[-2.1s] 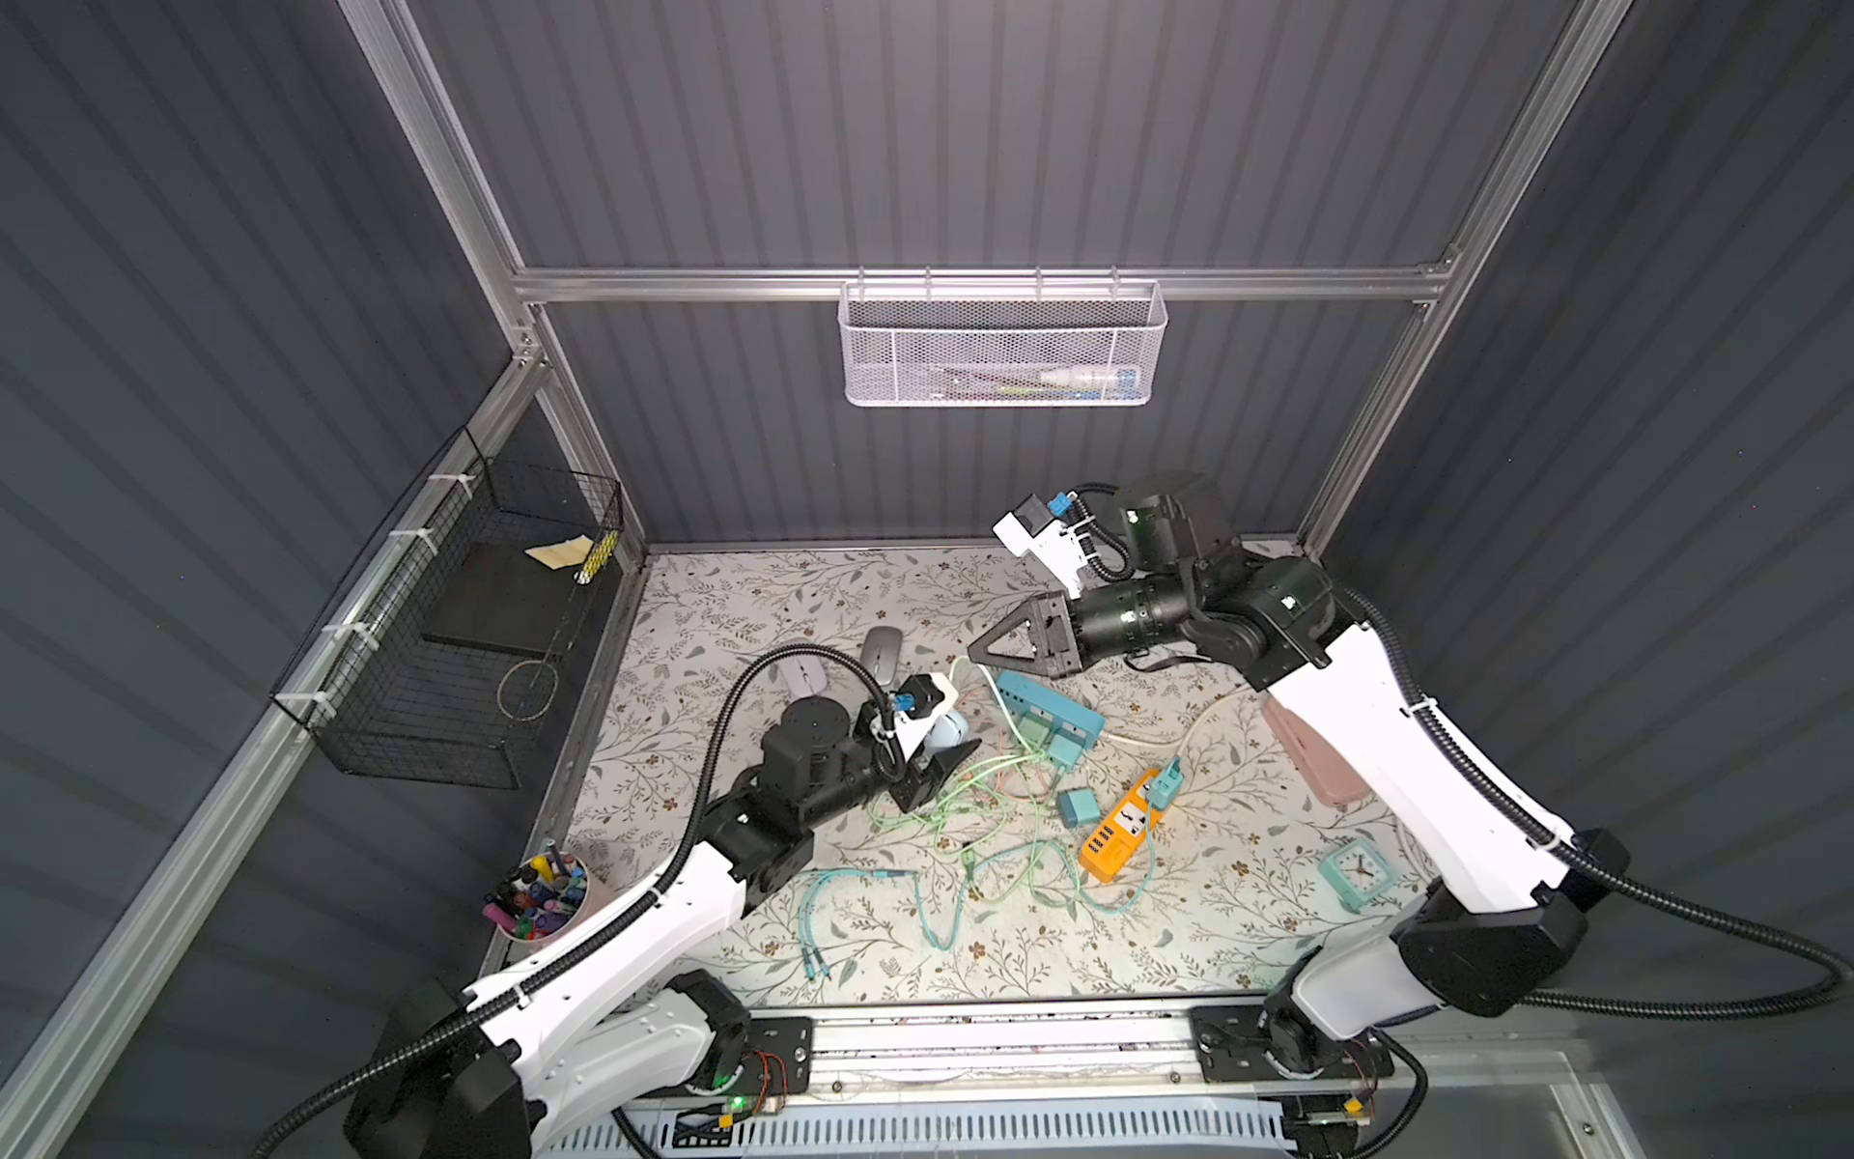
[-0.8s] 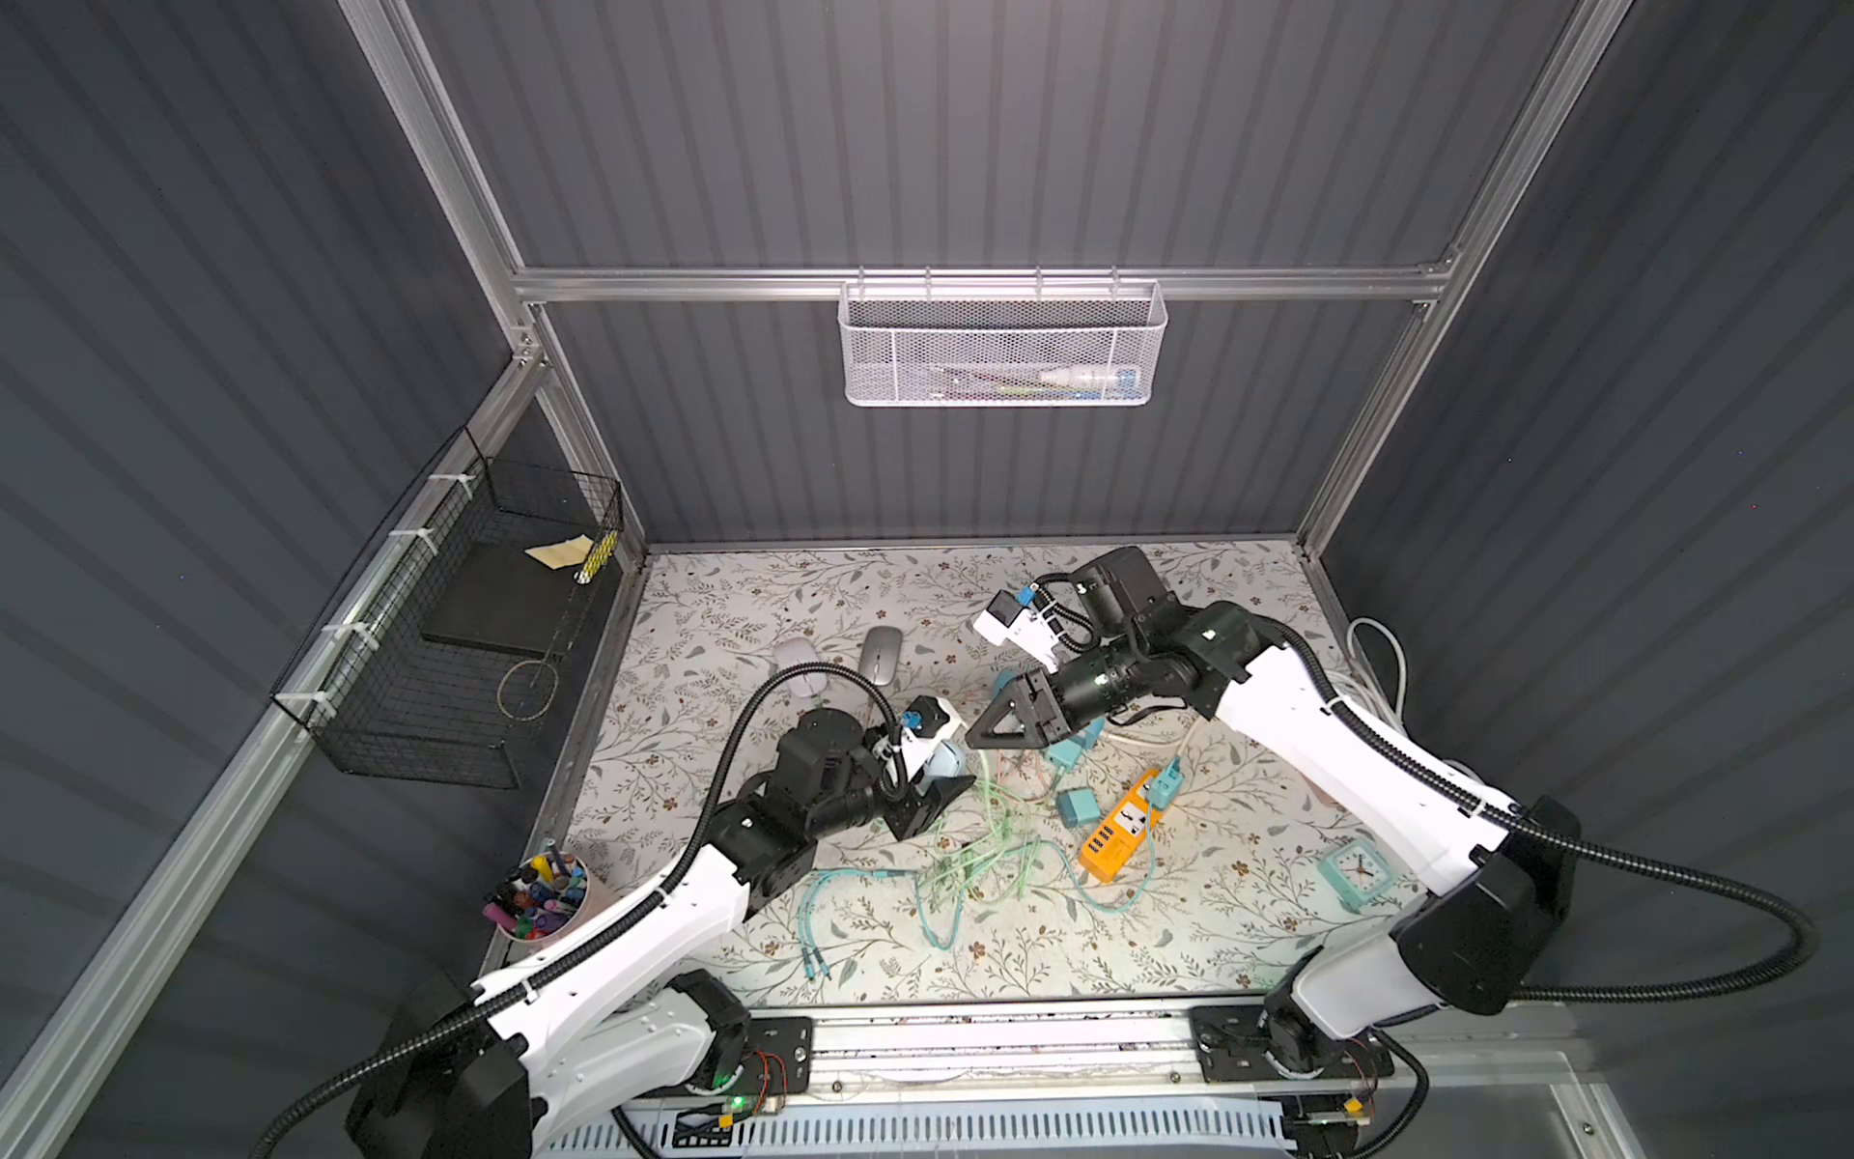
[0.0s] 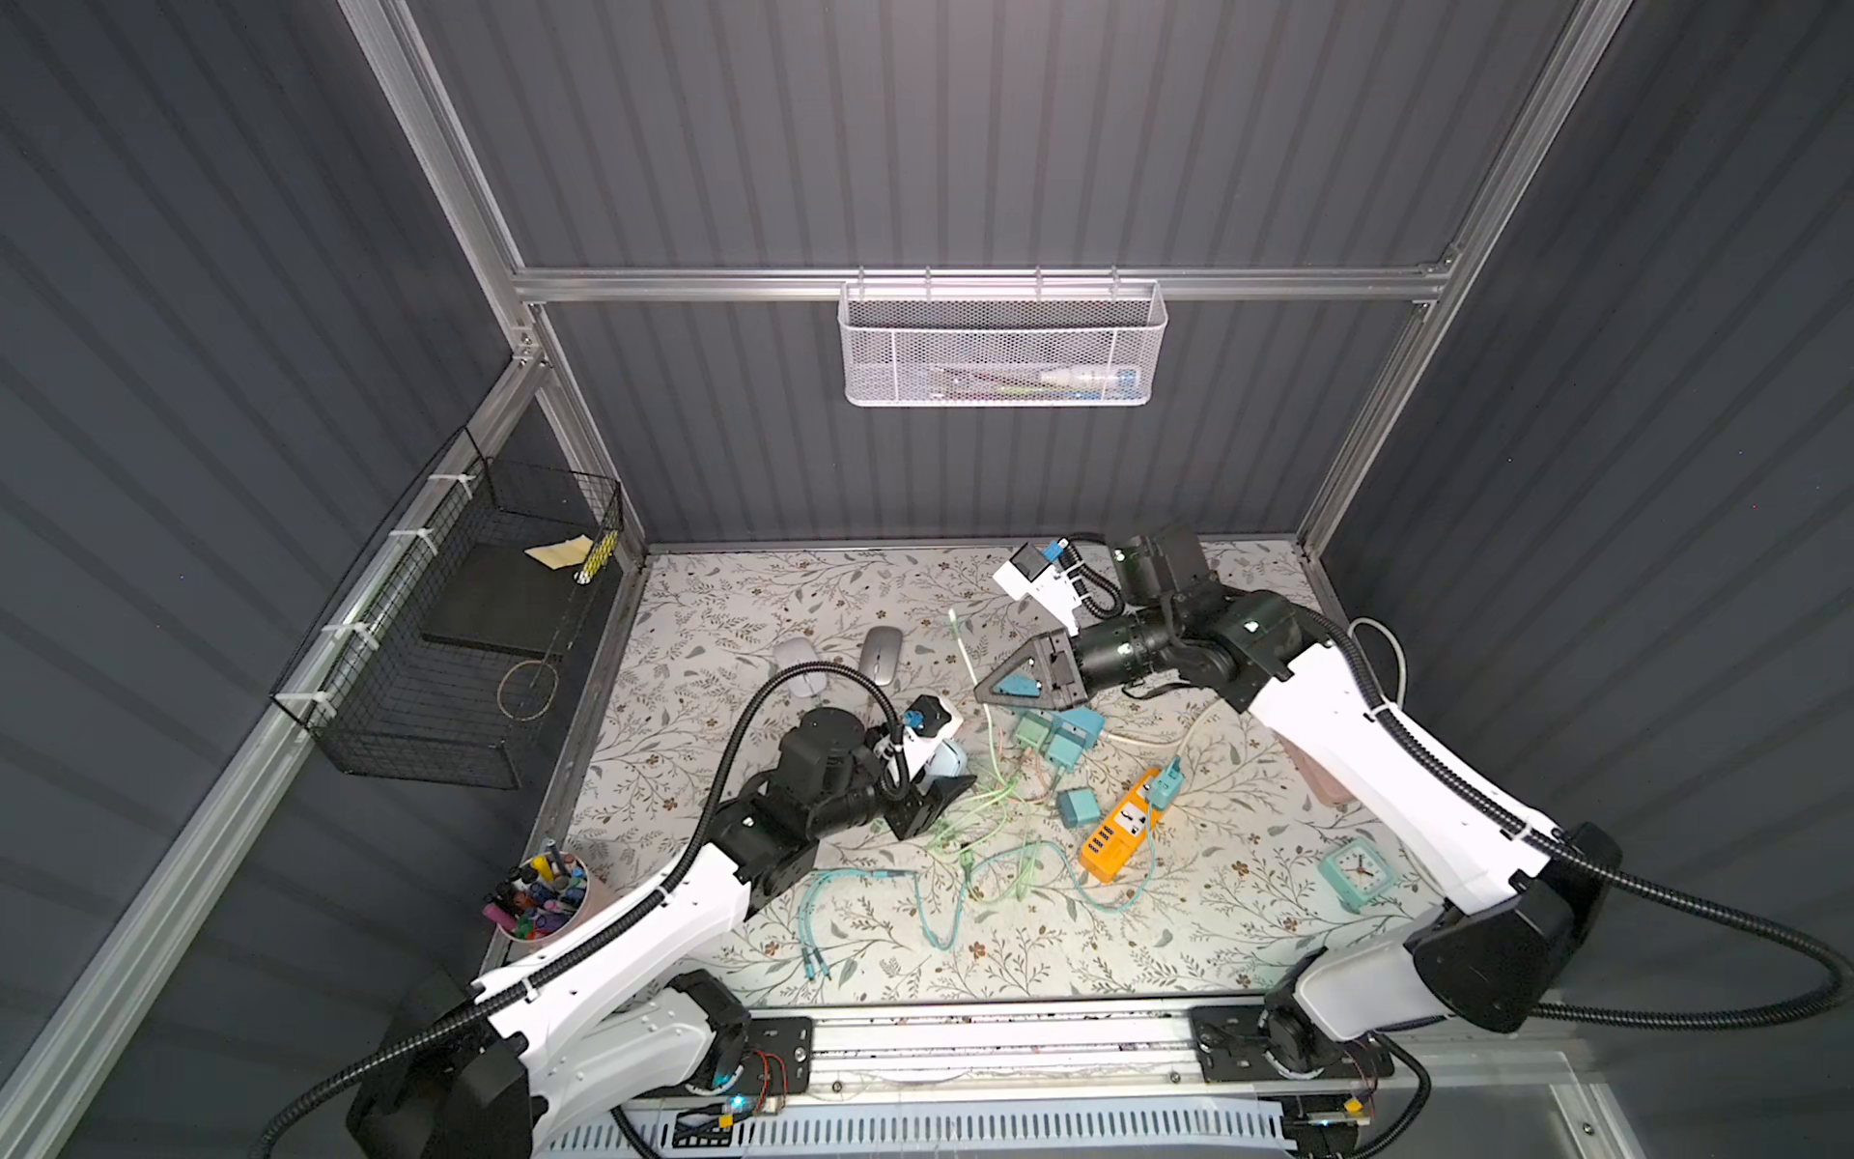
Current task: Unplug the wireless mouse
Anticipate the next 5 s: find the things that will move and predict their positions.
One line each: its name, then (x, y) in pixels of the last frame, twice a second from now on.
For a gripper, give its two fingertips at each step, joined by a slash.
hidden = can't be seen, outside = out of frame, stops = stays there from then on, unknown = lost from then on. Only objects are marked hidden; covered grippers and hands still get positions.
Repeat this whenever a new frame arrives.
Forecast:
light blue mouse: (947, 759) (933, 750) (786, 772) (744, 776) stops
light green cable: (994, 774) (1002, 748) (1017, 791) (1027, 831) (1037, 872) (1054, 879) (1066, 884) (1066, 885) (1068, 896) (1075, 916) (1073, 872)
robot's left gripper: (945, 740)/(972, 776) (918, 739)/(950, 767) (741, 771)/(776, 749) (708, 783)/(761, 737) (765, 721)/(823, 682) (819, 675)/(873, 644) (832, 656)/(886, 633) stops
robot's right gripper: (977, 696)/(977, 696) (996, 655)/(997, 655) (1023, 706)/(1023, 706) (1050, 745)/(1050, 745) (1029, 831)/(1029, 831) (1050, 828)/(1052, 828) (1056, 797)/(1083, 797) (1068, 776)/(1102, 776) (1037, 858)/(1065, 845) (1014, 920)/(1041, 902) (1032, 874)/(1033, 873)

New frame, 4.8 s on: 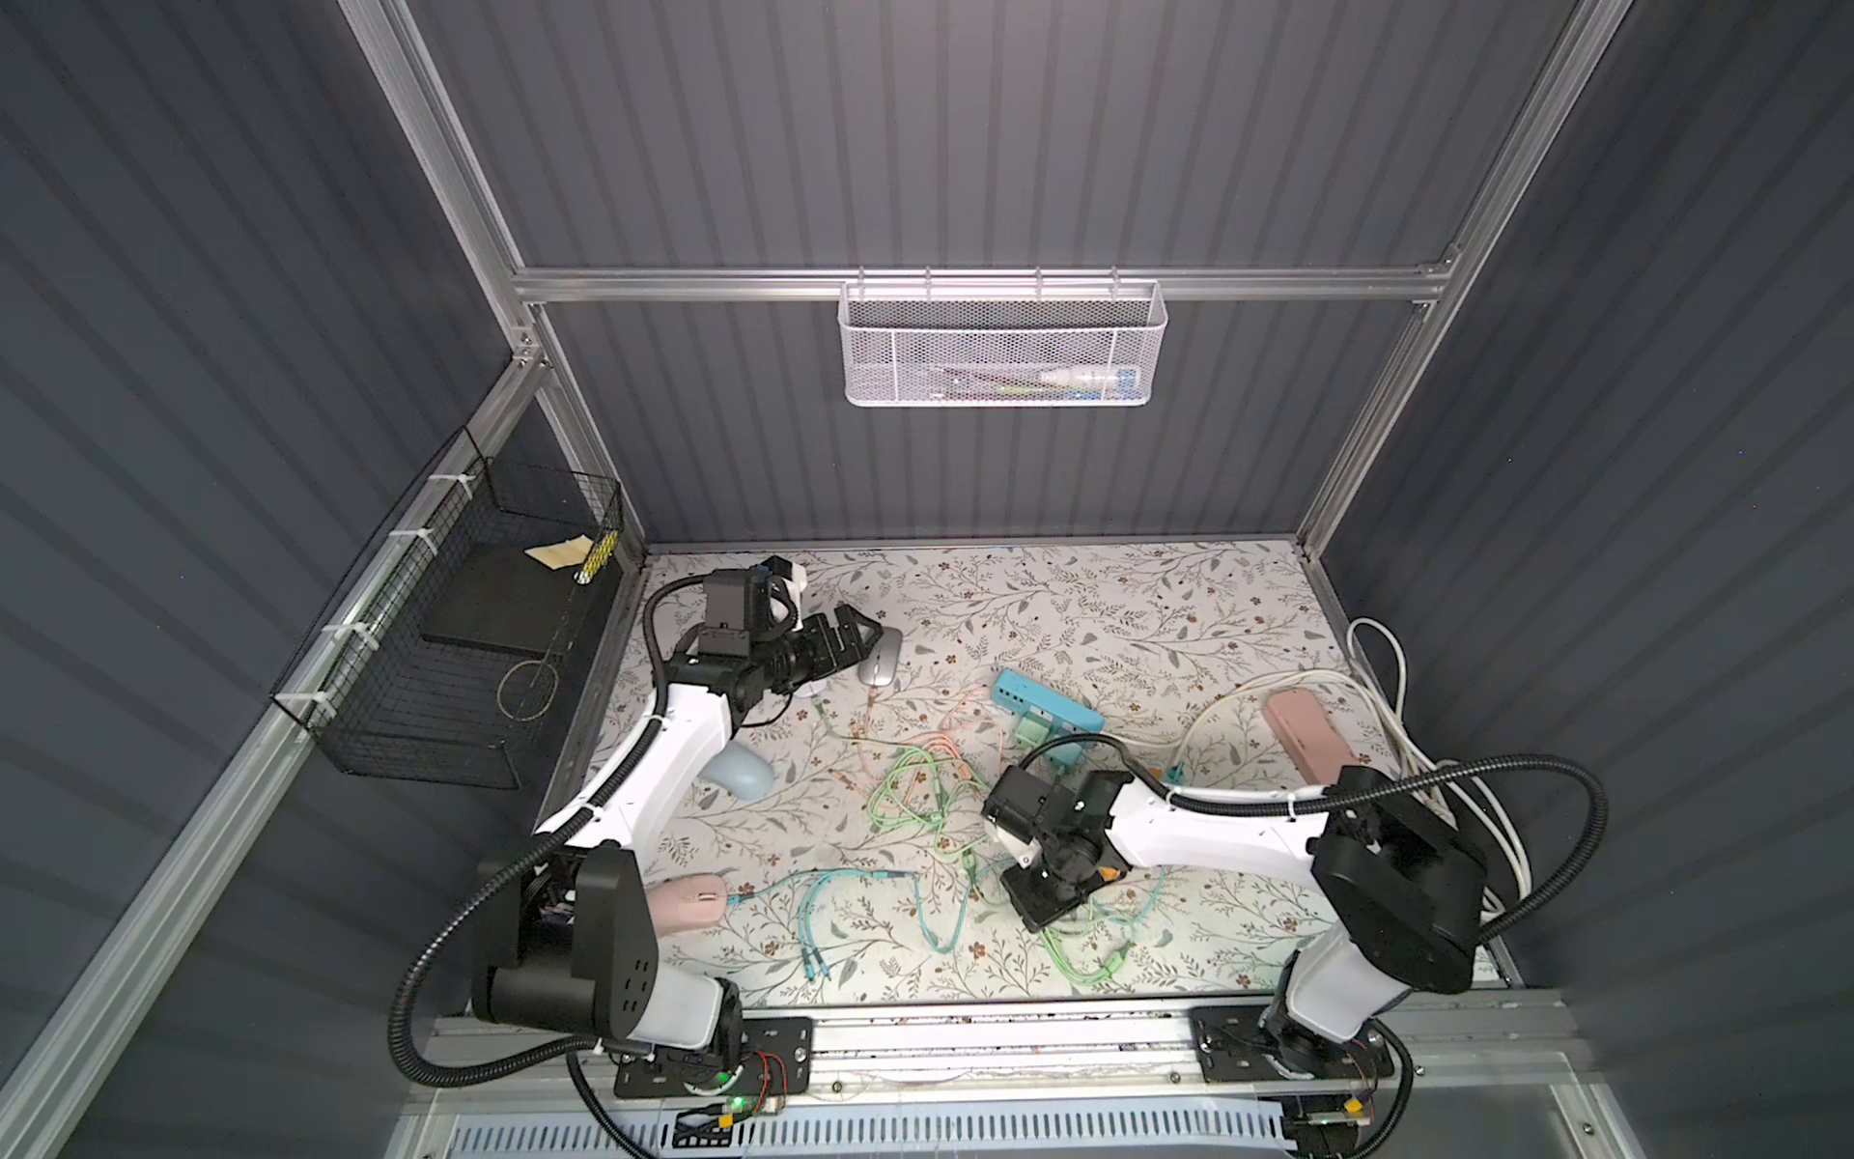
pink mouse: (687, 901) (719, 887) (745, 875) stops
light green cable: (1078, 927) (1066, 789) (1053, 687) (1029, 733) (1005, 778) (989, 807) stops
teal cable: (884, 904) (890, 857) (895, 820) stops
robot's left gripper: (828, 654)/(879, 630) (818, 651)/(869, 626) (854, 649)/(891, 632) (935, 619)/(960, 618) (928, 630)/(960, 623) (909, 666)/(947, 655) (901, 672)/(941, 663) stops
robot's right gripper: (1028, 913)/(1028, 912) (1054, 689)/(1055, 689) (1040, 642)/(1040, 643) (1039, 607)/(1039, 607) (1033, 607)/(1042, 611) (973, 726)/(989, 734) (951, 727)/(966, 735) (938, 731)/(938, 731) (933, 716)/(950, 724) (925, 727)/(934, 732) (933, 715)/(933, 715)

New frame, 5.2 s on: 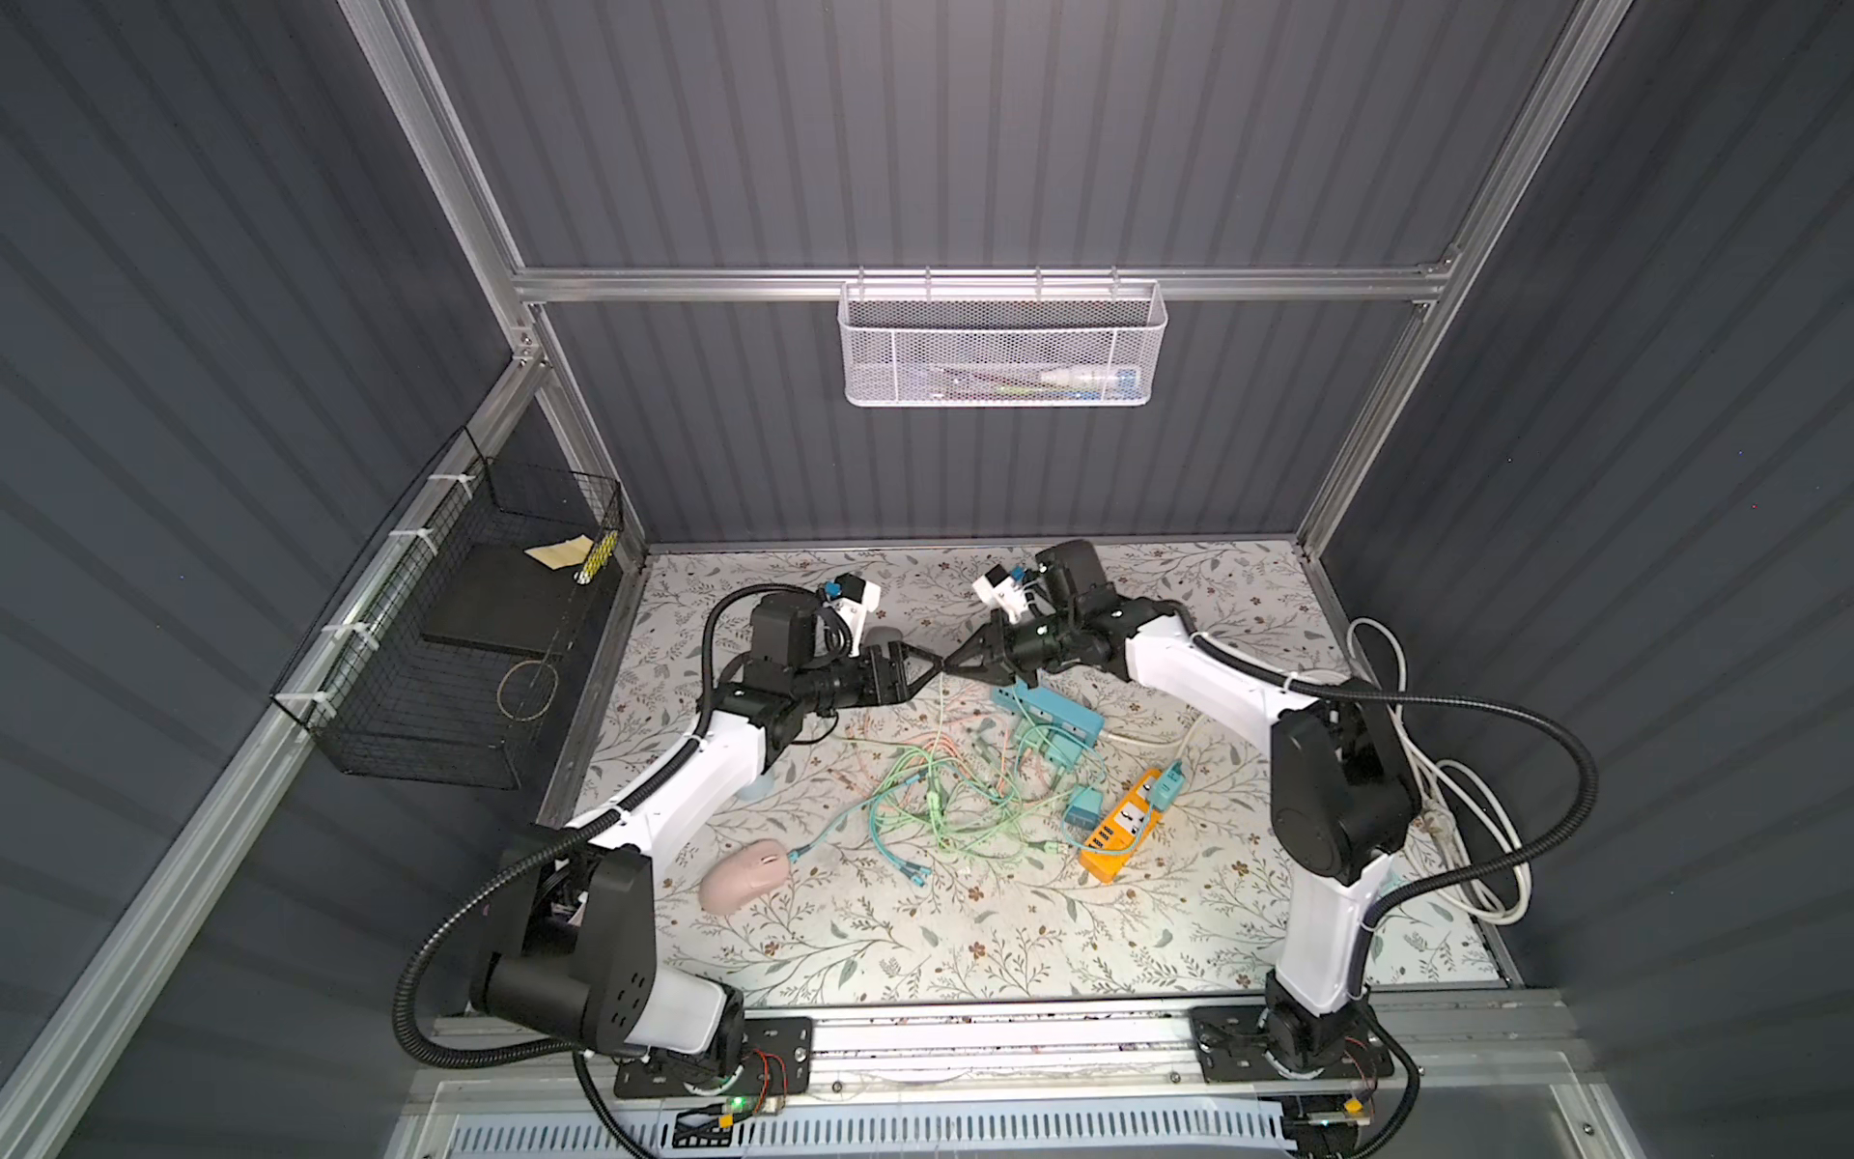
light green cable: (991, 791) (1005, 733) (1016, 720) (1031, 598) (1013, 486) (1004, 500) (1027, 571) (1049, 626) stops
robot's left gripper: (907, 668)/(941, 664) (943, 651)/(965, 666) (1015, 614)/(1023, 624) (1045, 485)/(1045, 485) (1022, 367)/(1022, 367) (1004, 403)/(1005, 403) (1052, 482)/(1053, 482) (1020, 530)/(1042, 528) (936, 558)/(965, 568) (1033, 727)/(1061, 750) (1078, 770)/(1104, 800)
robot's right gripper: (944, 669)/(945, 669) (982, 567)/(982, 567) (990, 585)/(991, 585) (1073, 543)/(1080, 551) (1119, 608)/(1133, 614) (1123, 631)/(1138, 637) (1130, 646)/(1147, 653) (1130, 658)/(1147, 664) (1081, 733)/(1105, 738) (1139, 750)/(1205, 770) (1147, 756)/(1181, 777)

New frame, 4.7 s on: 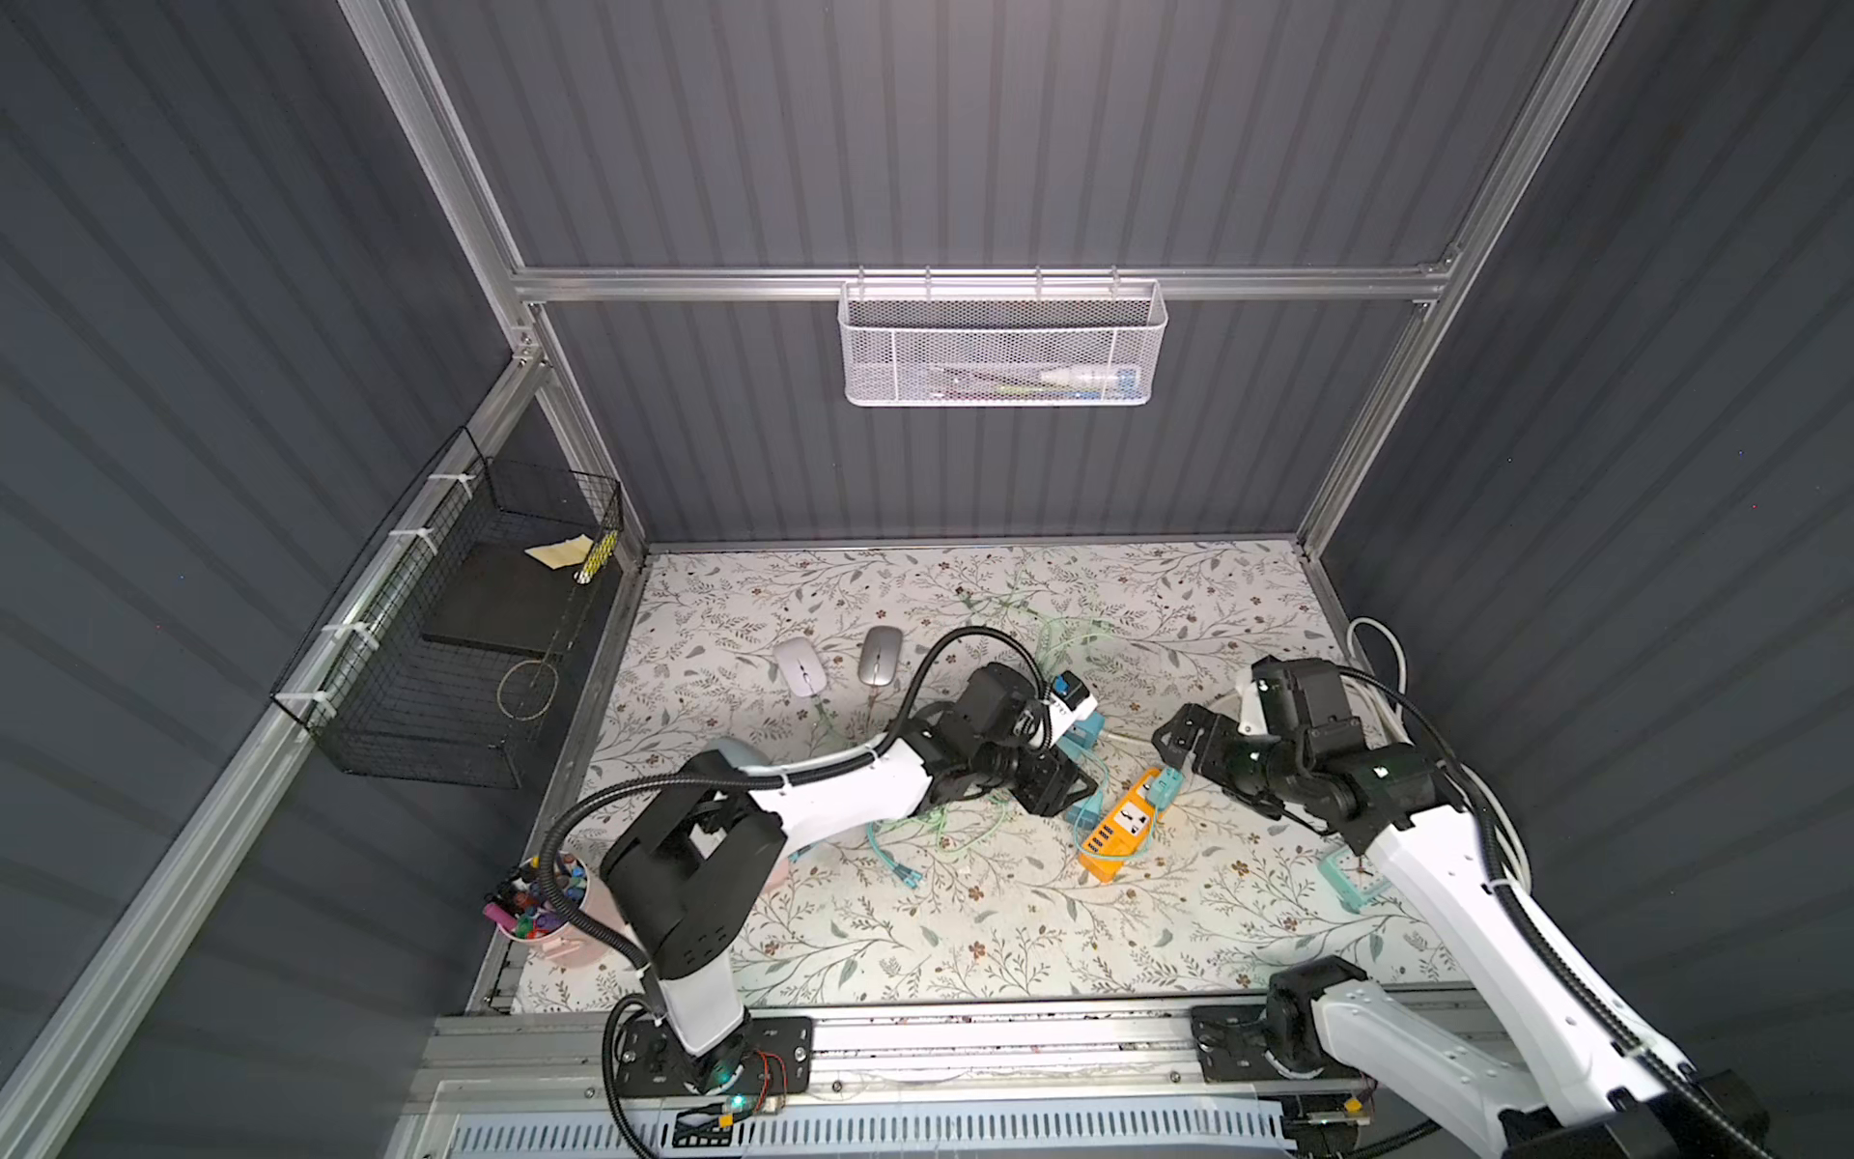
teal charger cube: (1164, 785) (1164, 789) (1164, 792) (1166, 794) (1172, 791) (1182, 779) (1185, 774) (1170, 752) (1135, 717) (1069, 742) (1058, 749)
robot's left gripper: (1065, 757)/(1091, 784) (1085, 787)/(1110, 819) (1085, 794)/(1109, 827) (1086, 795)/(1110, 829) (1109, 799)/(1134, 834) (1116, 792)/(1140, 825) (1116, 795)/(1141, 827) (1111, 791)/(1137, 826) (1099, 725)/(1109, 784) (1066, 773)/(1062, 832) (1076, 785)/(1070, 845)
robot's right gripper: (1155, 738)/(1218, 771) (1147, 765)/(1181, 786) (1156, 779)/(1181, 794) (1159, 781)/(1177, 792) (1163, 781)/(1180, 791) (1177, 765)/(1194, 775) (1168, 777)/(1186, 786) (1178, 753)/(1195, 761) (1127, 716)/(1142, 719) (1053, 741)/(1065, 739) (1052, 755)/(1062, 751)

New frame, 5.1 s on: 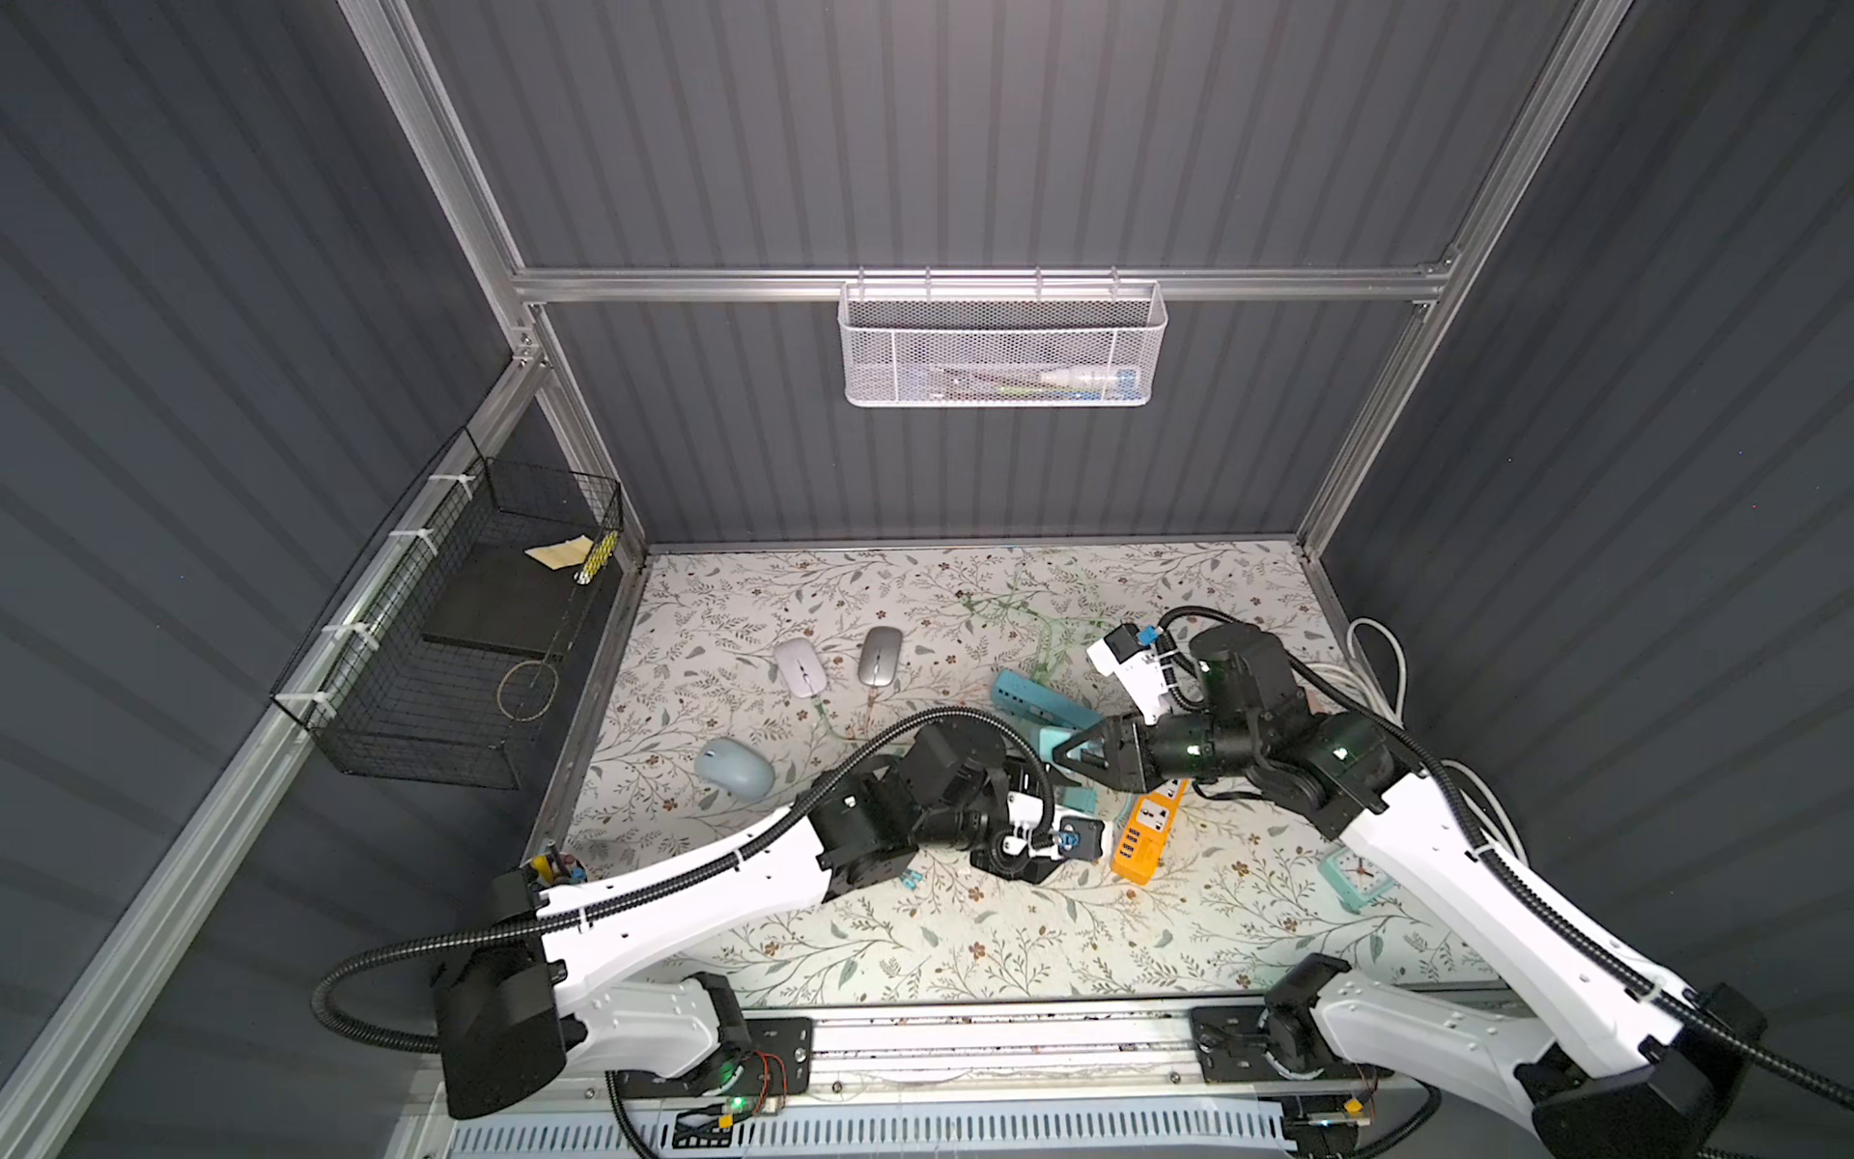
teal charger cube: (1057, 750) (1092, 779) (1081, 794) (1081, 795) (1081, 797) (1074, 832) (1068, 867) (1062, 898) stops
robot's left gripper: (1075, 782)/(1070, 843) (1066, 754)/(1070, 823) (1066, 755)/(1070, 805) (1064, 761)/(1066, 799) (1065, 765)/(1067, 803) (1071, 760)/(1072, 797) (1065, 838)/(1059, 872) (1058, 880)/(1051, 910) (1056, 779)/(1053, 828) (962, 623)/(1001, 676) (940, 618)/(984, 664)
robot's right gripper: (1056, 755)/(1066, 750) (1087, 789)/(1098, 785) (1068, 793)/(1077, 789) (1073, 791)/(1087, 784) (1095, 786)/(1100, 783) (1157, 747)/(1162, 746) (1168, 747)/(1174, 747) (1167, 750)/(1173, 750) (1155, 748)/(1161, 748) (992, 776)/(997, 775) (884, 790)/(889, 791)

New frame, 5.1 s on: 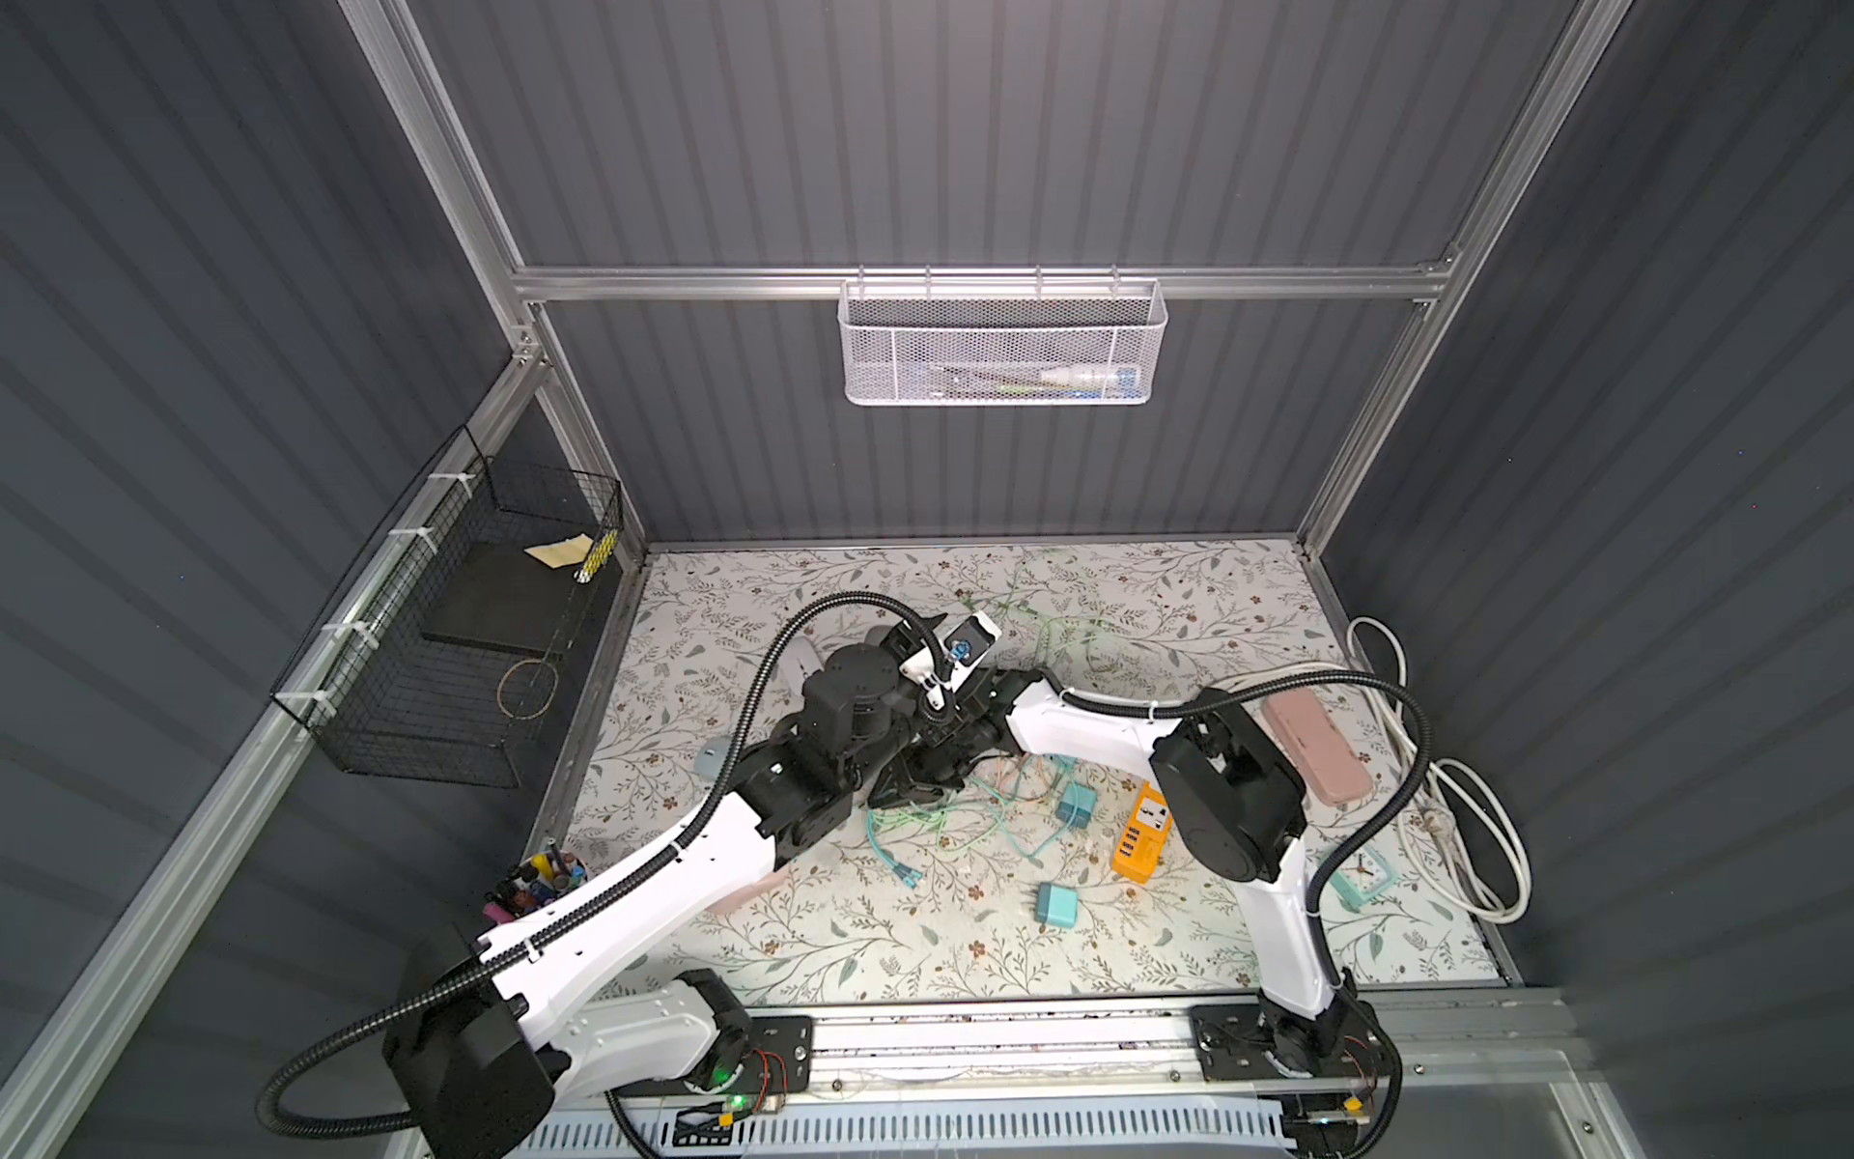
pink mouse: (745, 875) (745, 875) (745, 875) (745, 875) (745, 875) hidden hidden hidden hidden hidden (869, 777)
teal cable: (892, 826) (892, 826) (887, 826) (883, 826) (885, 818) (899, 801) (888, 810) (886, 811) (882, 811) (878, 811) (921, 773)
robot's left gripper: (944, 617)/(987, 664) (907, 588)/(962, 630) stops
robot's right gripper: (871, 806)/(877, 807) (844, 807)/(868, 813) (851, 814)/(877, 822) (841, 808)/(864, 817) (850, 806)/(852, 807) (945, 703)/(947, 704) (934, 780)/(960, 778) (858, 793)/(882, 804) (836, 788)/(857, 803) (846, 804)/(847, 805) (886, 723)/(887, 724)

